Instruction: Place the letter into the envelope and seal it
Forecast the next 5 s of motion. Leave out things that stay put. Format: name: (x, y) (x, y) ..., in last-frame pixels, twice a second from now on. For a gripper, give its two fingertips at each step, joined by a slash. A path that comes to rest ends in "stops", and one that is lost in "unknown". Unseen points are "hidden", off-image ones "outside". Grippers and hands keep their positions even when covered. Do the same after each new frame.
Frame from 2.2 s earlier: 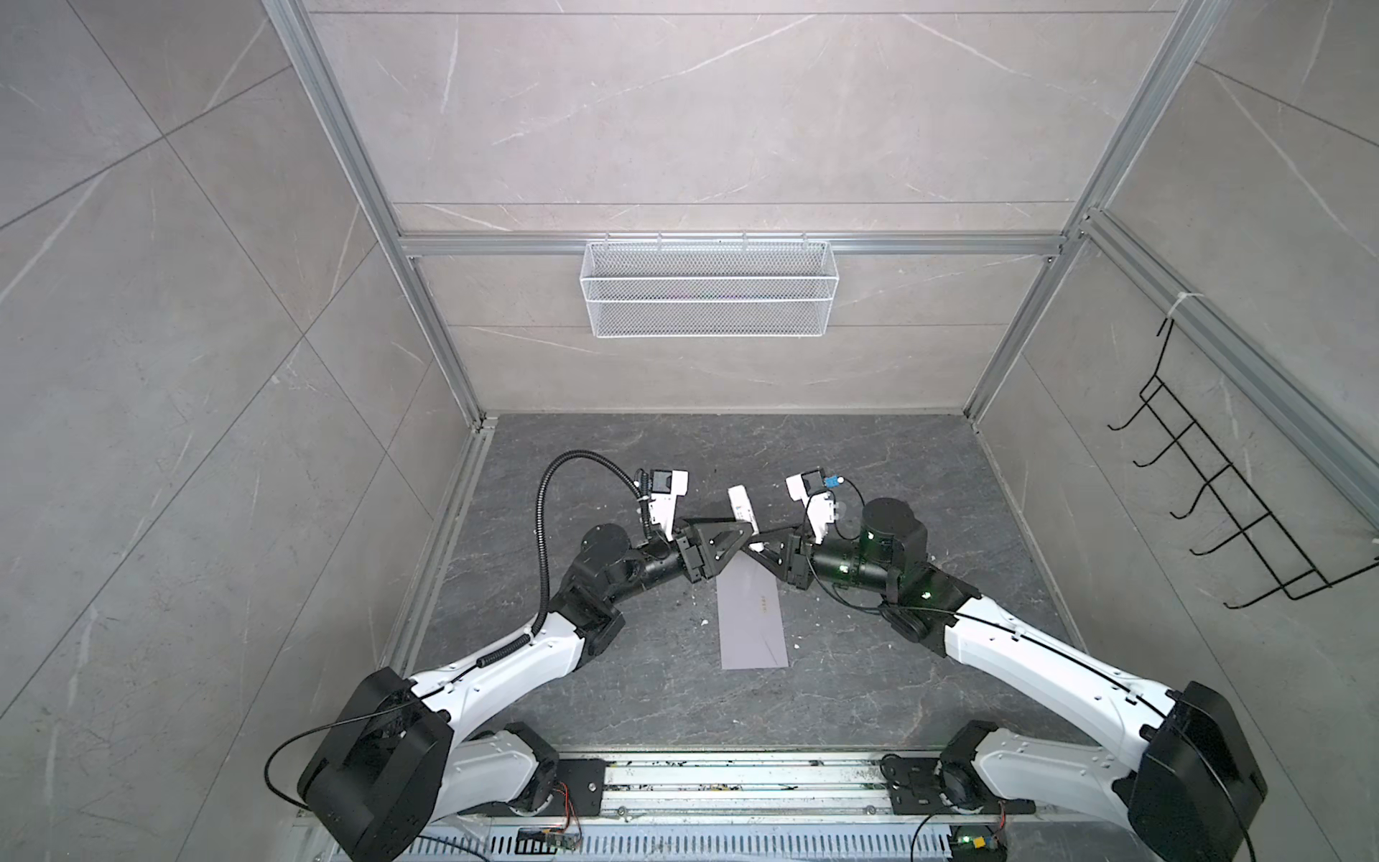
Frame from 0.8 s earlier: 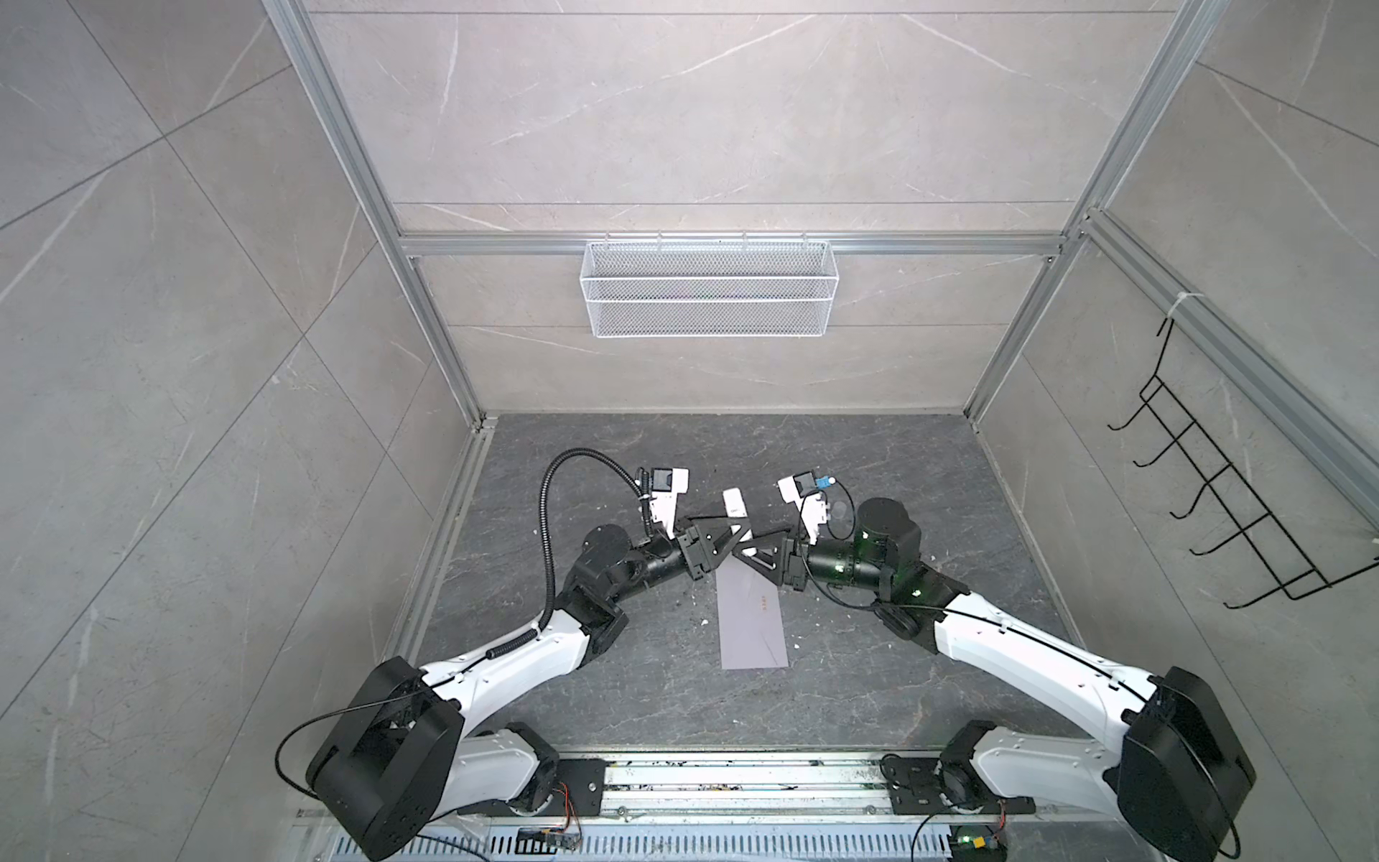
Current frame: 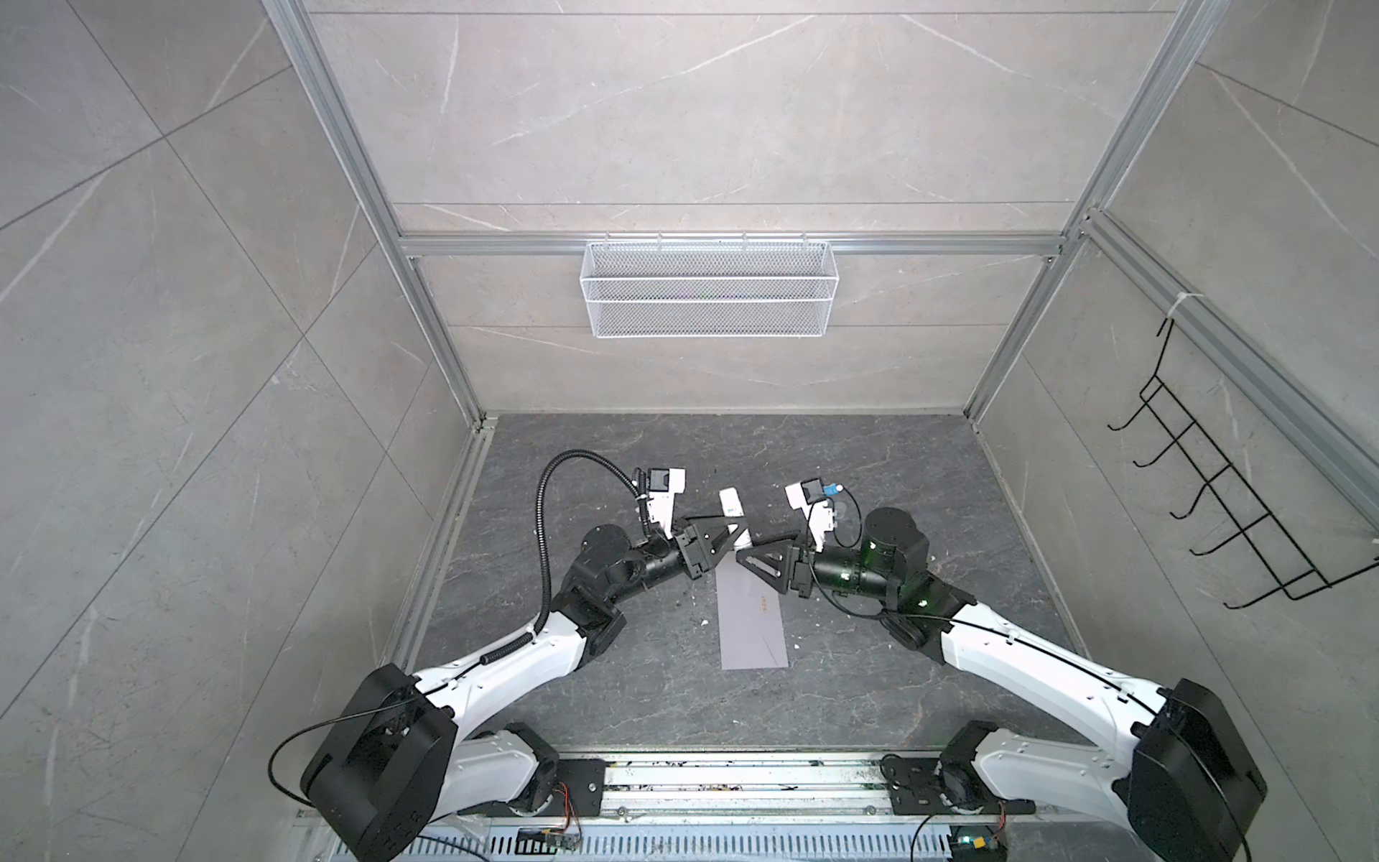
right gripper: (735, 558)/(750, 545) (735, 556)/(750, 544) (734, 553)/(749, 542) (732, 549)/(747, 538) (729, 544)/(745, 536) (724, 542)/(741, 535) (730, 550)/(748, 542) (762, 560)/(765, 540) (764, 561)/(768, 544) (738, 563)/(755, 553) (734, 559)/(752, 549)

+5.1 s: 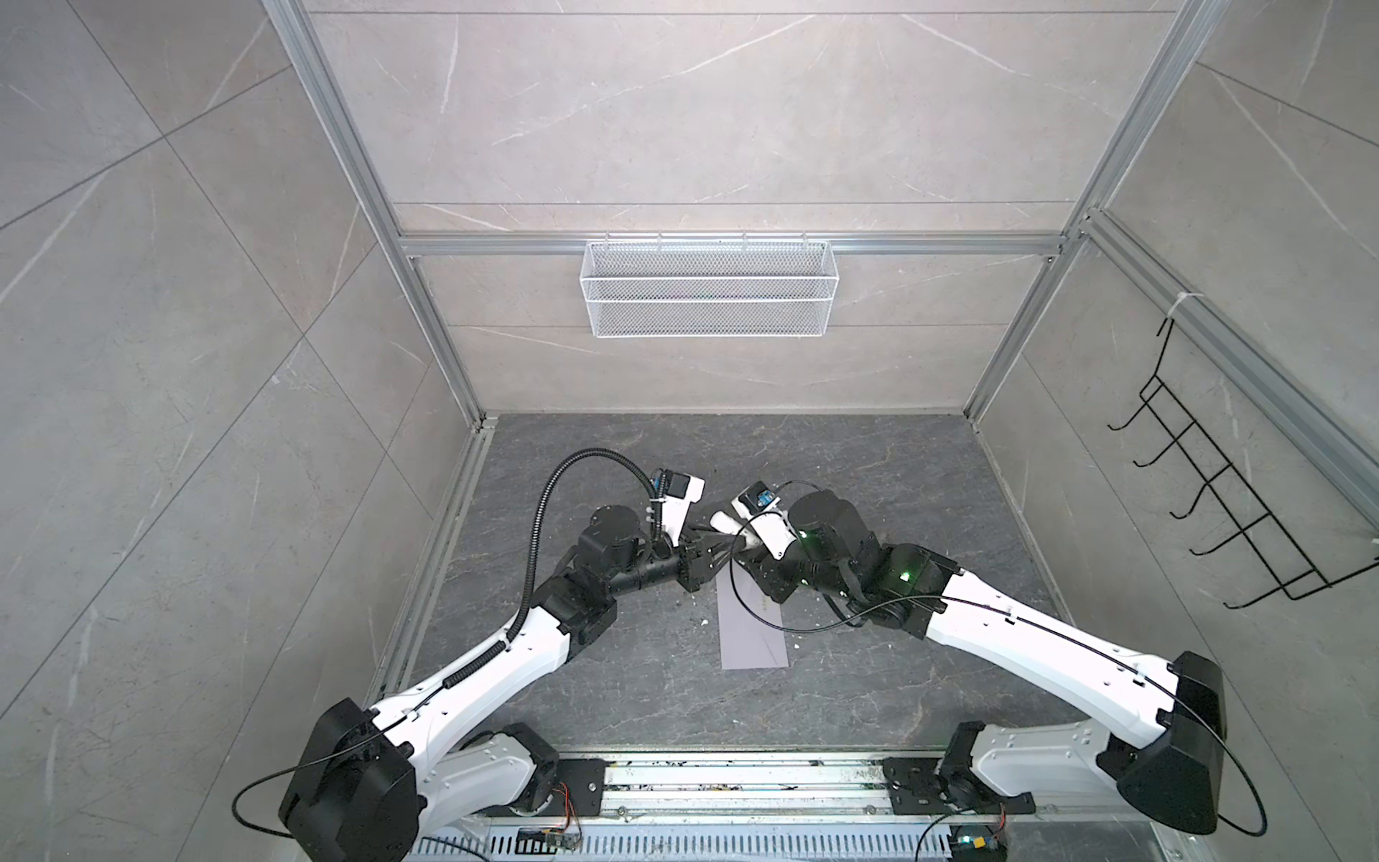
white glue stick: (737, 530) (745, 524) (748, 526) (740, 529) (737, 530) (732, 537) (726, 556) (724, 571) (729, 578) stops
left gripper: (743, 539)/(737, 528) (745, 534)/(739, 526) (752, 534)/(743, 524) (746, 533)/(737, 522) (743, 532)/(735, 522) (740, 542)/(729, 532) (737, 567)/(721, 558) (737, 585)/(718, 577) (742, 590)/(723, 582) stops
right gripper: (735, 558)/(752, 547) (741, 550)/(756, 543) (741, 558)/(756, 550) (731, 560)/(749, 548) (725, 560)/(745, 547) (749, 553)/(766, 536) (806, 533)/(818, 508) (838, 515)/(852, 499) (831, 503)/(855, 507) stops

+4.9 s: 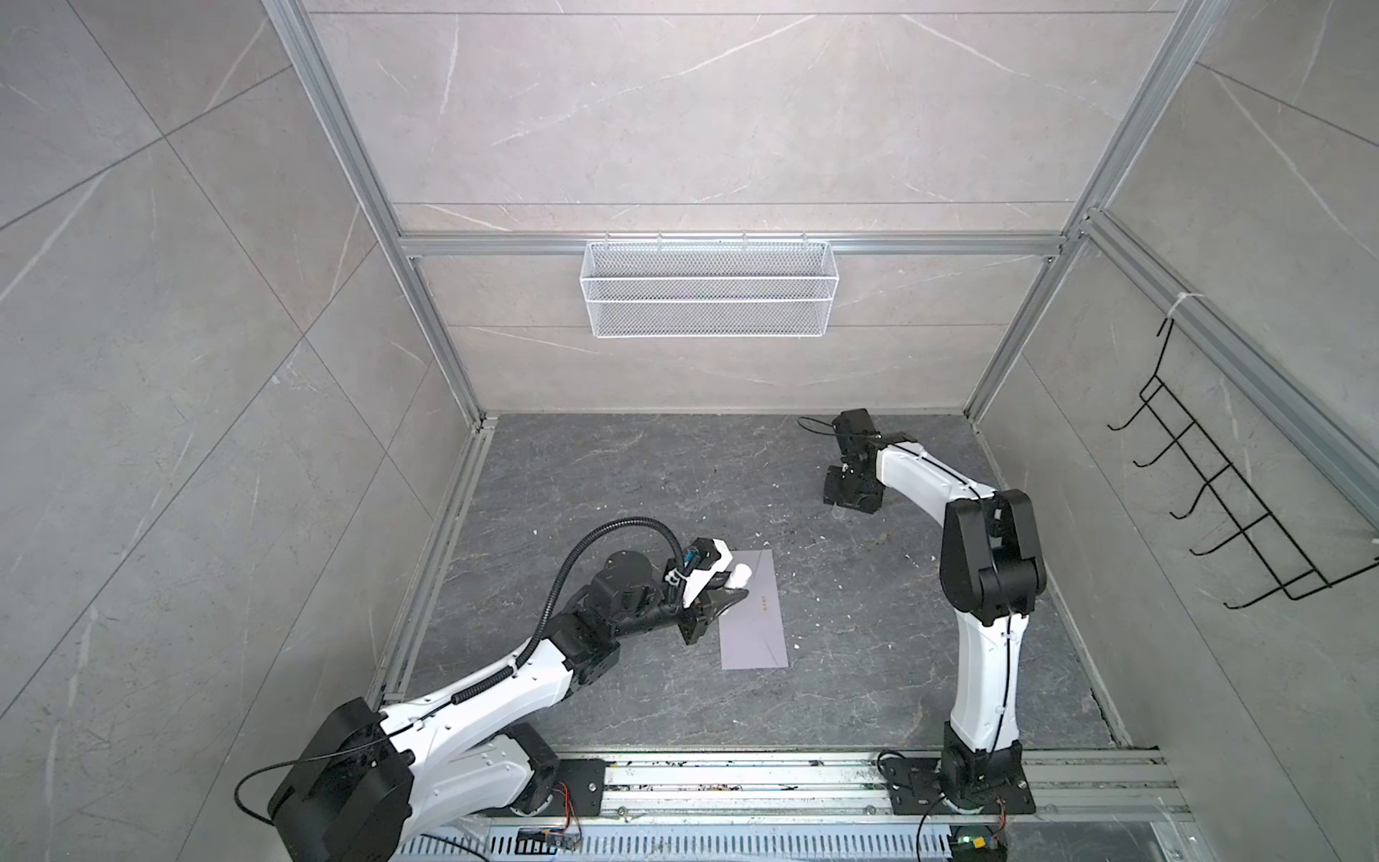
clear glue cap: (838, 511) (838, 511) (838, 511) (838, 511) (838, 511) (838, 511) hidden hidden (771, 540) (762, 555) (761, 557)
right gripper: (825, 502)/(851, 506) (825, 504)/(851, 509) (823, 506)/(849, 511) (825, 506)/(849, 511) (827, 506)/(847, 511) (829, 506)/(845, 511) (826, 500)/(839, 504) (804, 510)/(811, 508) (771, 544)/(773, 533) (762, 559)/(764, 548) (761, 561)/(763, 550)

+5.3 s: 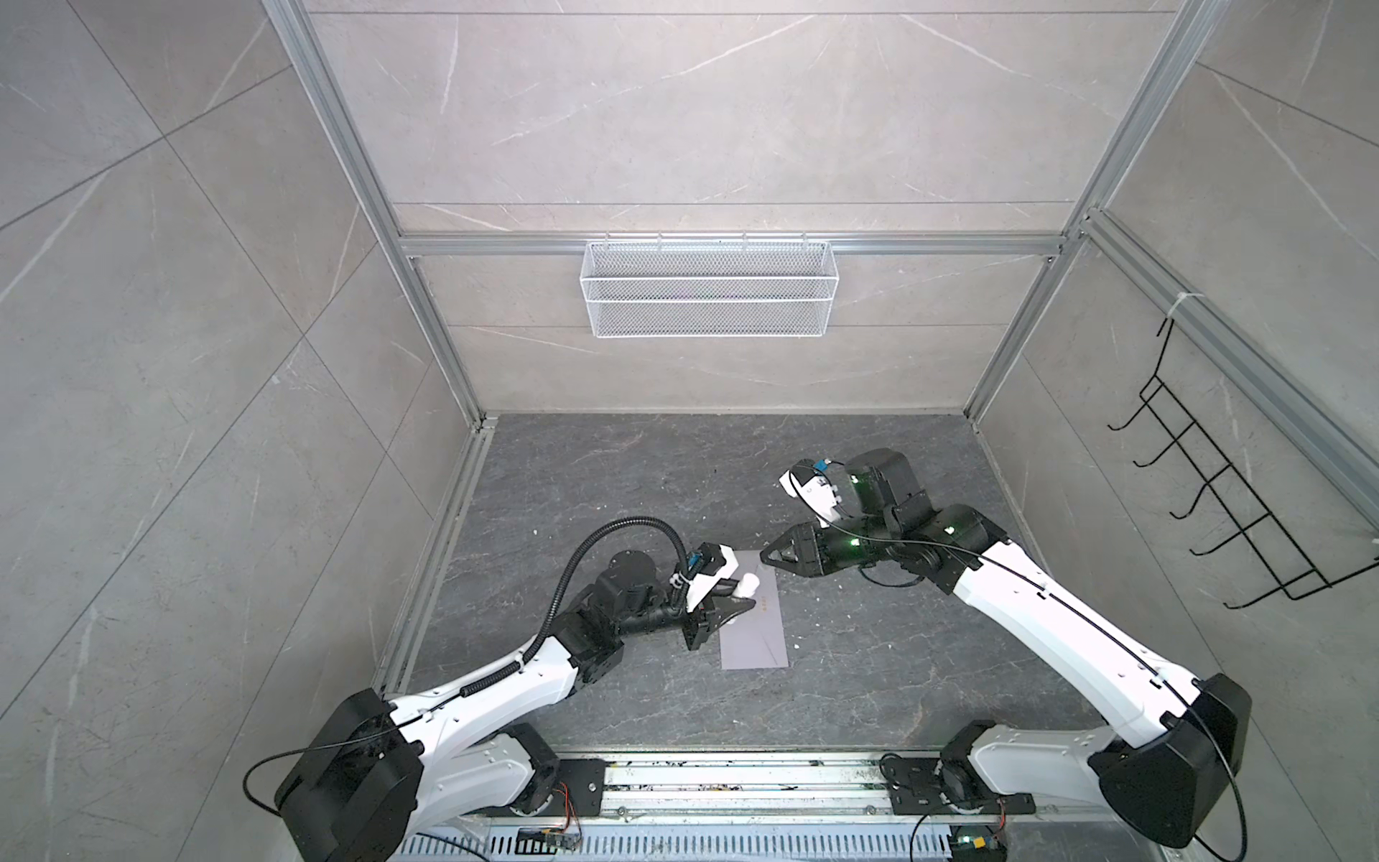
clear glue cap: (761, 558) (758, 564) (754, 569) (753, 573) (758, 573) (757, 575) (751, 577) (748, 578) (747, 581) stops
right gripper: (761, 562)/(763, 552) (758, 567)/(760, 557) (754, 572)/(757, 562) (753, 575)/(755, 567) (758, 575)/(761, 567) (757, 579)/(759, 569) (751, 581)/(753, 571) (748, 583)/(750, 572) (747, 585)/(749, 574) stops

